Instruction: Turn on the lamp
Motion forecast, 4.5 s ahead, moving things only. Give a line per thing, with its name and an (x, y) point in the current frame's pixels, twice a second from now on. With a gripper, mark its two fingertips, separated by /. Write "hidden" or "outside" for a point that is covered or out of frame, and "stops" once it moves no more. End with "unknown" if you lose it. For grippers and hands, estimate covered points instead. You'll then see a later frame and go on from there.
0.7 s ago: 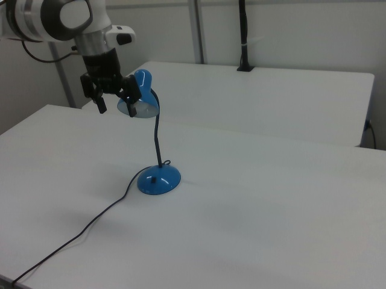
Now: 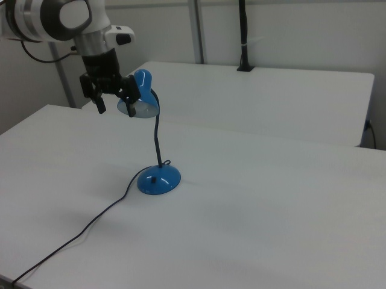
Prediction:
gripper: (133, 116)/(105, 113) (135, 121)/(103, 121) (137, 142)/(103, 145) (143, 172)/(136, 173) (150, 177)/(149, 177) (156, 177)/(156, 177) (156, 177)/(156, 177) (154, 176)/(154, 176) (143, 186)/(143, 186) (119, 171)/(110, 170)

